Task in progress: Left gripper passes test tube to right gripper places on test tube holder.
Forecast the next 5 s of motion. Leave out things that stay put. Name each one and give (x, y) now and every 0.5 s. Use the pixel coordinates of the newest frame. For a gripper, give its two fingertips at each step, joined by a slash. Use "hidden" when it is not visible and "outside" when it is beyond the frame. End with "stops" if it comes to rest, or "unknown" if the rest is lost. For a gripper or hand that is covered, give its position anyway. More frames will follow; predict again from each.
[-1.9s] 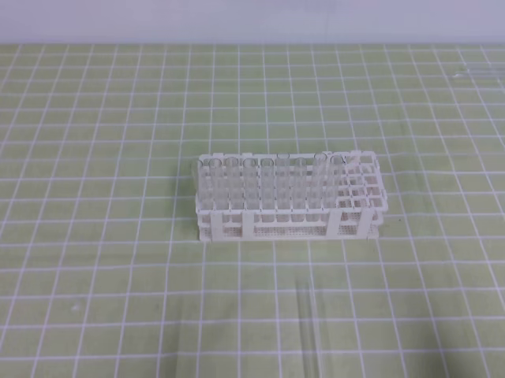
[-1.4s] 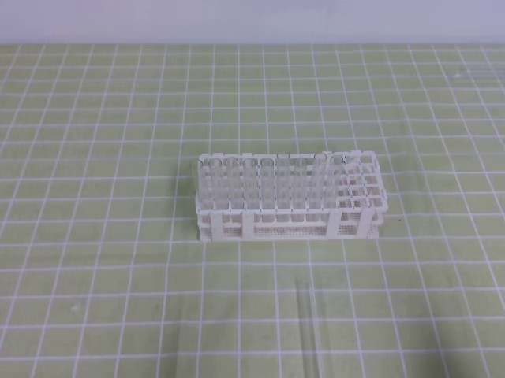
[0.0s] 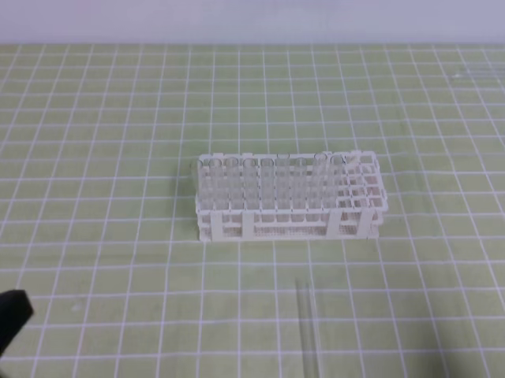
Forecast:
clear glass test tube: (309, 334) (309, 334) (309, 334) (309, 334) hidden hidden hidden (362, 244) (334, 269) (299, 301) (300, 302)
left gripper: (26, 299)/(20, 376) (105, 305)/(117, 365) (185, 311)/(213, 352) (264, 317)/(310, 339) (275, 336)/(319, 351) (285, 355)/(327, 364) (305, 343)/(335, 351) (334, 291)/(352, 305) (310, 306)/(325, 323) (271, 339)/(286, 358) (272, 339)/(286, 359)

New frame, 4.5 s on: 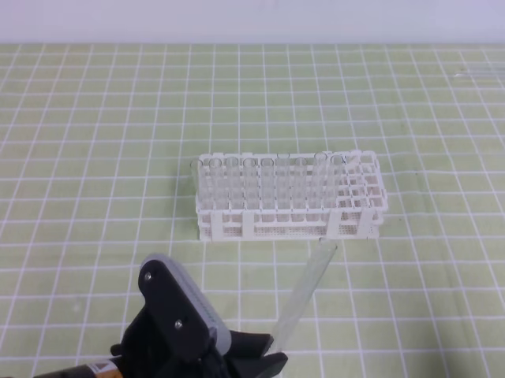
clear glass test tube: (299, 301) (300, 302) (305, 305) (341, 318) (405, 374) (452, 340) (479, 335) (496, 332) (493, 335) (484, 333) (485, 322)
left gripper: (271, 339)/(286, 358) (272, 339)/(286, 359) (275, 342)/(290, 361) (313, 348)/(327, 369) (359, 376)/(371, 376) (416, 360)/(425, 376) (443, 355)/(454, 376) (461, 353)/(472, 376) (459, 345)/(476, 376) (404, 304)/(432, 349) (266, 279)/(290, 323)
right gripper: outside outside outside outside outside (503, 350)/(496, 312) (503, 338)/(499, 308) (503, 329)/(502, 305) (503, 331)/(500, 308) (503, 337)/(493, 315) outside

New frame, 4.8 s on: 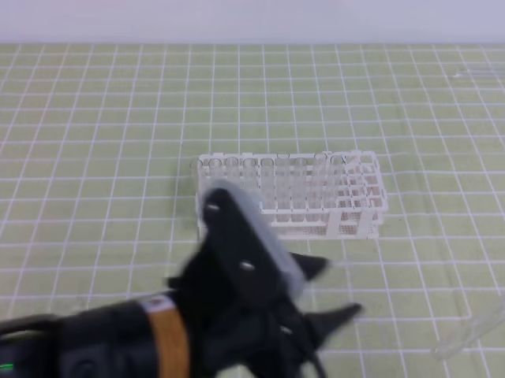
clear glass test tube: (484, 323) (488, 321) (491, 319) (487, 323) (490, 321) hidden hidden (397, 118) (372, 133) (356, 146) (355, 155)
left gripper: (328, 263)/(361, 308) (173, 304)/(183, 347) (49, 337)/(39, 376) (49, 332)/(39, 376) (47, 321)/(38, 376) (47, 321)/(38, 376) (47, 321)/(38, 376) outside outside outside outside
right gripper: outside outside outside outside outside outside outside (390, 80)/(410, 73) (366, 95)/(384, 89) (347, 108)/(365, 102) (347, 117)/(364, 112)

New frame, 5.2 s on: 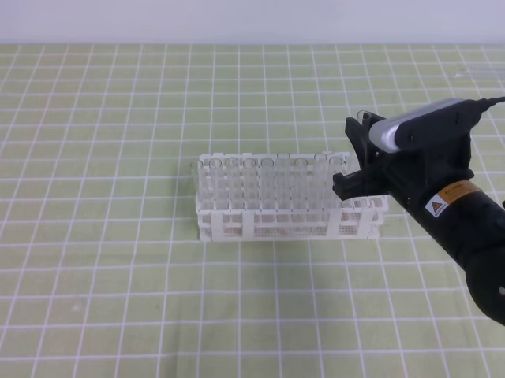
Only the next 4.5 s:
clear glass test tube: (357, 158) (357, 158) (353, 164) (356, 181) (357, 196) stops
white test tube rack: (290, 197) (290, 197) (291, 198) (297, 201) (301, 202) stops
right gripper: (350, 120)/(367, 115) (348, 121)/(365, 116) (345, 129)/(363, 122) (351, 140)/(370, 132) (359, 131)/(389, 120) (368, 108)/(407, 94) outside outside outside outside

